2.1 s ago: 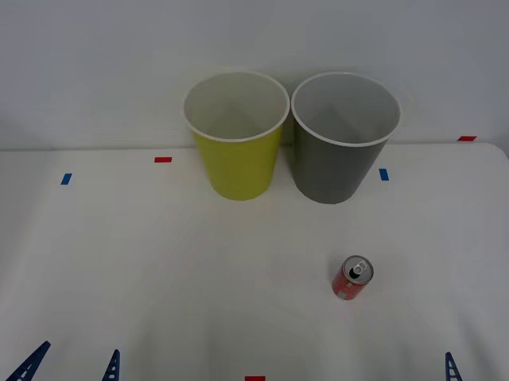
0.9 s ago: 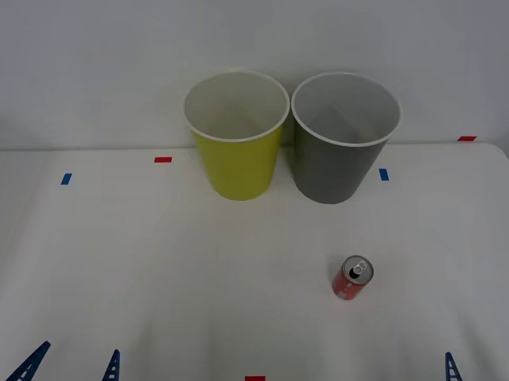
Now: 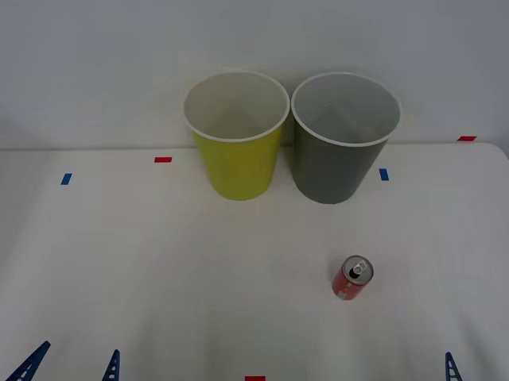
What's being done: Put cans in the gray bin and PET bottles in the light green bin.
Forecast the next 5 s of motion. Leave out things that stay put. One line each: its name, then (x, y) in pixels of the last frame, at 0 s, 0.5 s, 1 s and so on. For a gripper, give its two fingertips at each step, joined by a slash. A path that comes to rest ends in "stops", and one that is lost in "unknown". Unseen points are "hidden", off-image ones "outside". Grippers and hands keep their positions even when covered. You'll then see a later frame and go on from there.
robot's right gripper: (452, 356)/outside (452, 356)/outside (452, 356)/outside (452, 356)/outside (435, 361)/(507, 353) (410, 368)/(480, 360) (376, 350)/(442, 340) (347, 320)/(406, 308) (341, 302)/(396, 292) (328, 276)/(380, 265) (321, 261)/(371, 251)

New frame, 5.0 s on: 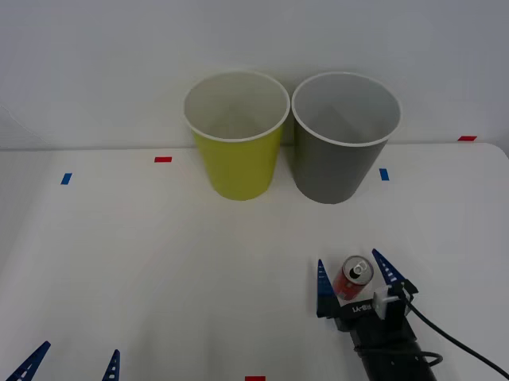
red soda can: (352, 278) (356, 273) (361, 265) (375, 249) (395, 222) (406, 182) (390, 128) (373, 86) (367, 74) (361, 61) hidden
robot's right gripper: (321, 261)/(371, 251) (341, 254)/(359, 252) (355, 250)/(357, 249) (366, 229)/(368, 229) (387, 210)/(389, 209) (398, 164)/(401, 164) (375, 111)/(377, 110) (363, 63)/(365, 63) (346, 39)/(348, 39) (349, 39)/(351, 38) (338, 39)/(359, 34)

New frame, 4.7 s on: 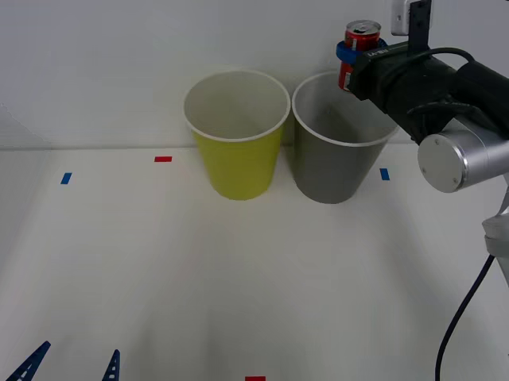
robot's right gripper: (348, 38)/(350, 37) (323, 41)/(364, 30) (336, 28)/(398, 12) (371, 104)/(439, 87) (391, 154)/(461, 138) (388, 159)/(456, 144) (385, 201)/(447, 192) (390, 259)/(448, 247) (427, 318)/(499, 311) (434, 356)/outside (434, 356)/outside

